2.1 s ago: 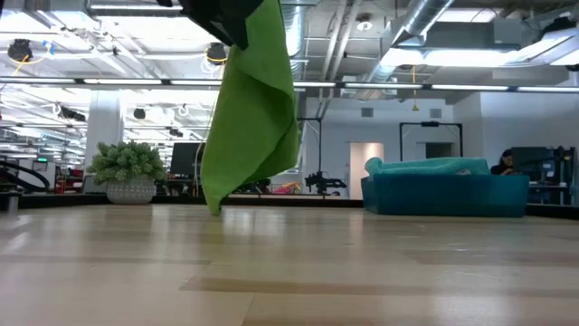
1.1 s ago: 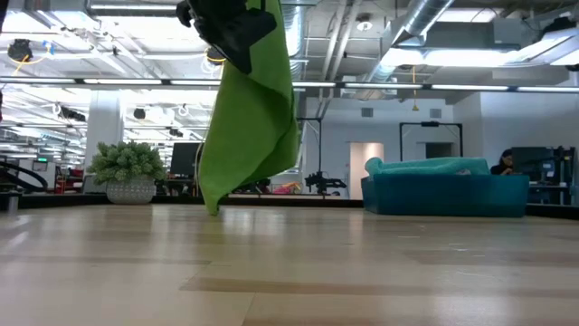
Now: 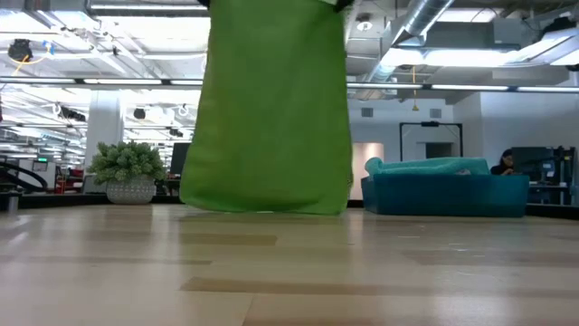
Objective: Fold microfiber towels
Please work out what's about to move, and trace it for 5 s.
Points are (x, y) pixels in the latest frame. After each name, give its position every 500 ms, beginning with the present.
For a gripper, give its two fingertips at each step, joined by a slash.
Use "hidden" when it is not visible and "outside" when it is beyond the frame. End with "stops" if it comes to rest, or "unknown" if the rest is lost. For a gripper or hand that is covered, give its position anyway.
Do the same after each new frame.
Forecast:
green microfiber towel: (270, 110) (261, 112) (263, 101) (273, 119) (271, 136) (271, 153) (261, 168) (255, 184) (259, 195) (261, 209) (261, 209)
robot's left gripper: (207, 6)/(207, 6) (201, 30)/(201, 30) (209, 10)/(209, 10) (193, 42)/(193, 42) (148, 46)/(148, 46) (100, 81)/(100, 81) (144, 109)/(144, 109) (166, 130)/(166, 130) (173, 153)/(173, 153) (173, 153)/(179, 156) (141, 119)/(148, 121)
robot's right gripper: (334, 9)/(334, 9) (338, 33)/(338, 33) (335, 25)/(335, 25) (352, 39)/(352, 39) (385, 62)/(385, 62) (412, 94)/(411, 95) (359, 118)/(359, 118) (343, 159)/(343, 159) (346, 162)/(346, 161) (349, 163)/(346, 160) (376, 140)/(361, 137)

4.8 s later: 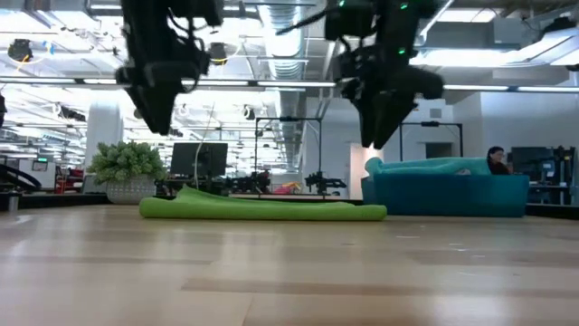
green microfiber towel: (261, 209) (261, 209) (261, 209) (261, 209) (262, 209) (270, 207) (266, 196) (250, 190) (236, 185) (221, 180) (210, 176)
robot's left gripper: (156, 135)/(163, 138) (128, 112)/(135, 114) (127, 112)/(134, 114) (127, 113)/(134, 114) (125, 113)/(132, 114) (125, 113)/(132, 114) (125, 112)/(131, 113) (125, 111)/(132, 112) (126, 111)/(135, 112) (186, 83)/(190, 75) (208, 98)/(214, 92)
robot's right gripper: (374, 149)/(362, 147) (388, 166)/(367, 160) (368, 201)/(351, 190) (371, 227)/(355, 214) (364, 220)/(358, 214) (370, 203)/(369, 203) (316, 151)/(315, 150) (266, 129)/(265, 128) (232, 103)/(231, 102) stops

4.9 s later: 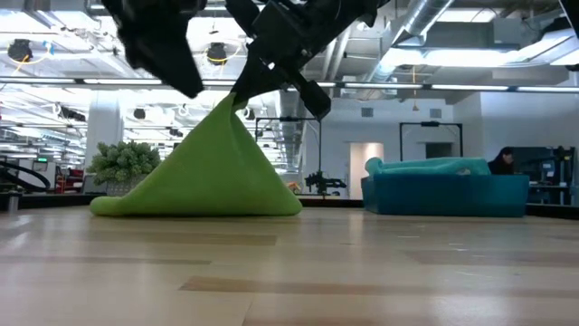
green microfiber towel: (210, 176) (210, 176) (210, 176) (210, 176) (206, 178) (205, 178) (168, 176) (145, 177) (121, 185) (123, 188) (168, 188)
robot's left gripper: (197, 96)/(202, 92) (216, 105)/(221, 102) (227, 123)/(231, 122) (230, 125)/(230, 124) (228, 125)/(228, 125) (224, 128)/(224, 128) (176, 121)/(176, 121) (140, 127)/(140, 127) (86, 163)/(86, 163) (111, 155)/(111, 155) (240, 137)/(240, 137)
robot's right gripper: (231, 103)/(231, 102) (232, 102)/(231, 102) (233, 104)/(233, 103) (233, 102)/(230, 98) (237, 103)/(230, 93) (283, 82)/(280, 74) (318, 44)/(317, 41) (320, 45)/(319, 42) (322, 47)/(320, 44) (316, 38)/(312, 37) (336, 64)/(332, 63)

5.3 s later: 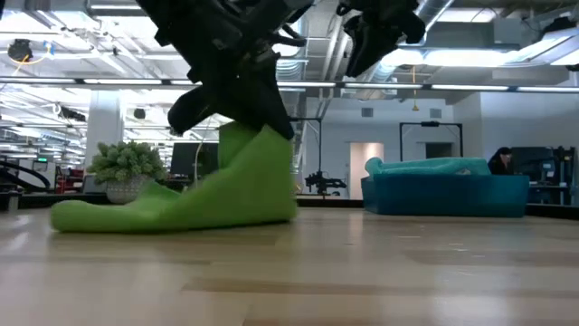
green microfiber towel: (201, 192) (223, 185) (210, 180) (163, 176) (119, 184) (106, 192) (101, 194) (100, 195) stops
robot's left gripper: (289, 140)/(289, 140) (294, 128)/(294, 128) (262, 120)/(262, 120) (227, 83)/(227, 83) (110, 93)/(110, 93) (41, 111)/(41, 111) (15, 113)/(15, 113) (12, 111)/(12, 111) stops
robot's right gripper: (352, 75)/(346, 75) (352, 76)/(347, 75) (358, 78)/(352, 78) (353, 68)/(344, 70) (336, 91)/(325, 95) (304, 97)/(286, 103) (209, 138)/(194, 141) (223, 185)/(214, 189) (237, 215)/(225, 221) (242, 211)/(228, 218) (229, 228)/(222, 230)

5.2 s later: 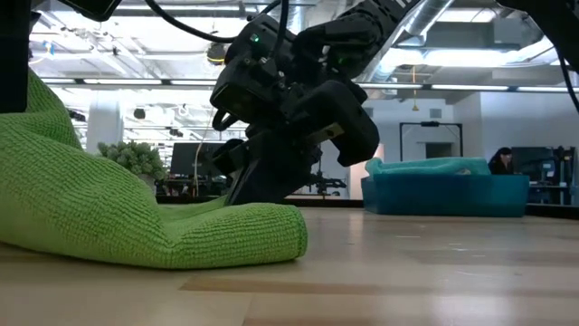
green microfiber towel: (100, 199) (125, 191) (140, 187) (131, 195) (126, 197) (129, 178) (113, 163) (98, 169) (106, 184) (109, 173) (105, 151)
robot's left gripper: (9, 112)/(9, 112) (9, 117)/(9, 117) (15, 121)/(15, 121) (15, 121)/(15, 121) (12, 121)/(12, 121) (51, 100)/(51, 100) (2, 59)/(2, 59) outside outside outside outside
robot's right gripper: (225, 228)/(224, 229) (233, 178)/(233, 178) (227, 118)/(226, 118) (235, 175)/(231, 176) (233, 174)/(230, 174) (223, 124)/(222, 125) (204, 109)/(204, 109) (204, 95)/(203, 95) (207, 98)/(207, 98) (217, 85)/(217, 85) (222, 11)/(222, 11)

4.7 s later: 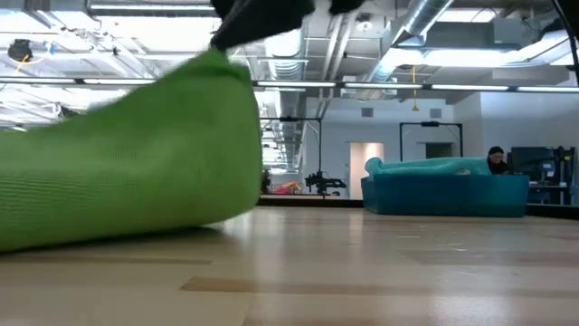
green microfiber towel: (107, 161) (104, 145) (109, 147) (119, 150) (123, 151) (100, 143) (74, 184) (63, 207) (63, 210) stops
robot's left gripper: outside outside outside outside (33, 130)/(39, 111) outside outside outside outside outside outside
robot's right gripper: (218, 51)/(217, 51) (226, 18)/(226, 18) (225, 23)/(225, 23) (226, 28)/(226, 28) (228, 30)/(227, 30) (208, 16)/(208, 16) (179, 38)/(179, 38) (174, 76)/(173, 75) (183, 82)/(180, 80) (224, 93)/(221, 99) (226, 80)/(208, 87)

